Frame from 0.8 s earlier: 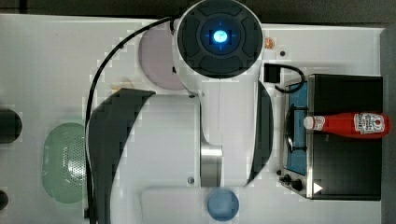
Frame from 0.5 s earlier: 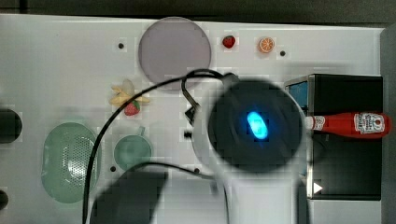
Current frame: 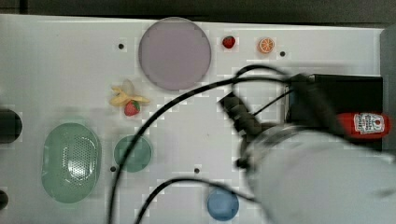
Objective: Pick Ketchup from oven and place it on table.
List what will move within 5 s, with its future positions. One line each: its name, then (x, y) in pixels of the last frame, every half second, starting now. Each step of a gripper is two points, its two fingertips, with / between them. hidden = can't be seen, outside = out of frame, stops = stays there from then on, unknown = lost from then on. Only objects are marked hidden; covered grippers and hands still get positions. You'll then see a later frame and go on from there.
red ketchup bottle: (349, 124) hidden hidden (349, 124) (349, 124) (350, 125) (349, 125) (333, 108) (321, 93) hidden hidden
gripper: (263, 156)/(233, 112) (316, 139)/(301, 99) (362, 134)/(357, 95) (362, 138)/(360, 104) (359, 143)/(358, 112) (362, 142)/(364, 115) (362, 137)/(363, 114) (344, 131)/(341, 107) (298, 82)/(288, 51) (228, 90)/(211, 66) (205, 112)/(189, 94)

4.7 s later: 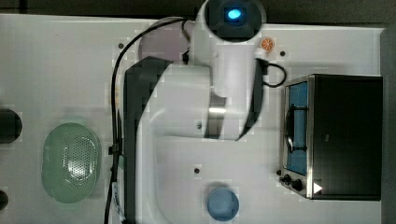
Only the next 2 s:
gripper: (213, 99)/(196, 77) (206, 118)/(191, 101) (214, 128)/(202, 113) (221, 139)/(205, 120) (210, 127)/(190, 103)

